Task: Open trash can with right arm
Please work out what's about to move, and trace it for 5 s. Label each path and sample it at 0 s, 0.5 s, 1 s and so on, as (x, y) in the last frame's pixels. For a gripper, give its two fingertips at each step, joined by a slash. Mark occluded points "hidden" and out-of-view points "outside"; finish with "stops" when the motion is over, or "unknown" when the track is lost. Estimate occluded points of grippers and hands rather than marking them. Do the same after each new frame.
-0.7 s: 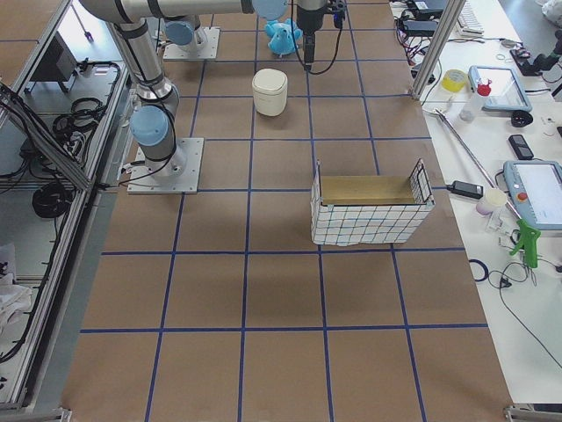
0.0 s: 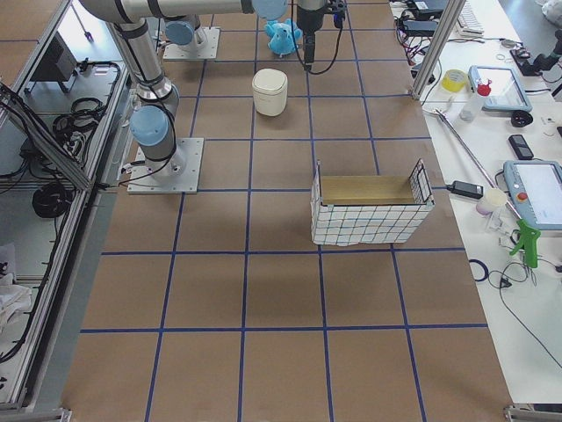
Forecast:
robot's right gripper: (307, 51)/(307, 70) (307, 51)/(308, 69) (307, 51)/(308, 69) (306, 48)/(305, 64) (296, 45)/(295, 48) (280, 51)/(280, 51) (269, 67)/(269, 67) (265, 76)/(265, 76) stops

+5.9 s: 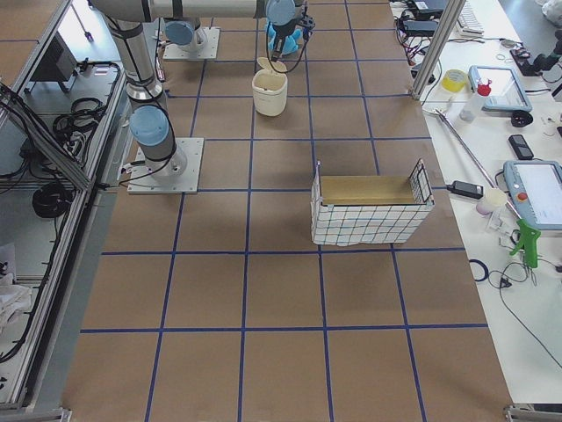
robot's right gripper: (279, 58)/(279, 58) (291, 65)/(291, 65) (296, 69)/(298, 74) (301, 59)/(306, 76) (316, 53)/(321, 71) (321, 53)/(325, 71) (312, 55)/(315, 73) (307, 55)/(310, 74) stops

